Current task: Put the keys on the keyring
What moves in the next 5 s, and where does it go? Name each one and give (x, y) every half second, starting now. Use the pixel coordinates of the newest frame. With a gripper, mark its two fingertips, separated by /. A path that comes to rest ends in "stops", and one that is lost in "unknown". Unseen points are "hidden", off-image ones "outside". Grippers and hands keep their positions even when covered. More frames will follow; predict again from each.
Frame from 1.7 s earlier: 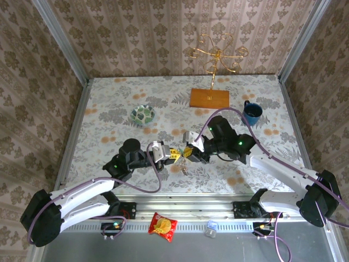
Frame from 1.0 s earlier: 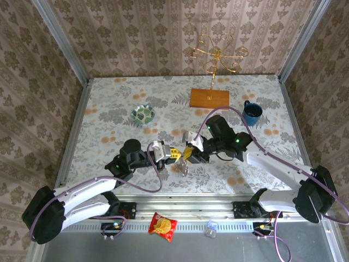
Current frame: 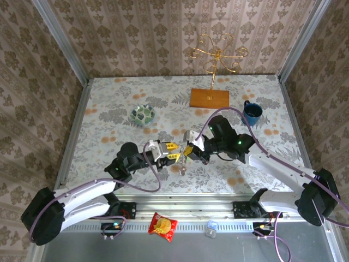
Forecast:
robot's left gripper: (178, 148)/(180, 154) (179, 150)/(180, 156) (180, 156)/(180, 156) (181, 154)/(181, 154) (181, 154)/(181, 154) (181, 155)/(181, 155) (181, 152)/(181, 155) (180, 152)/(181, 156) (180, 154)/(181, 157) stops

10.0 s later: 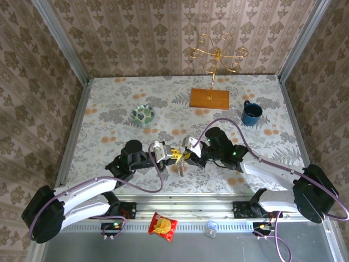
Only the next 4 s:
large flat metal keyring: (181, 163) (182, 164) (183, 164) (184, 163) (185, 160) (155, 168) (162, 165) (169, 164) (176, 164)
key with green tag: (184, 157) (185, 155) (185, 154) (186, 153) (187, 148) (161, 155) (182, 153) (189, 155) (197, 157)
key with black head: (181, 172) (184, 171) (186, 171) (187, 171) (189, 167) (148, 165) (173, 157) (179, 159) (186, 160)
robot's left gripper: (181, 155)/(181, 155) (181, 154)/(181, 155) (181, 154)/(181, 154) (180, 155)/(180, 155) (171, 140)/(177, 154) (122, 125)/(140, 130) (117, 129)/(139, 133) (115, 131)/(136, 134) (104, 131)/(125, 131)
robot's right gripper: (183, 158)/(183, 156) (183, 158)/(184, 153) (182, 155)/(182, 153) (185, 153)/(185, 153) (185, 149)/(186, 149) (161, 155)/(161, 155) (182, 153)/(182, 153) (203, 159)/(203, 155) (219, 133)/(231, 125)

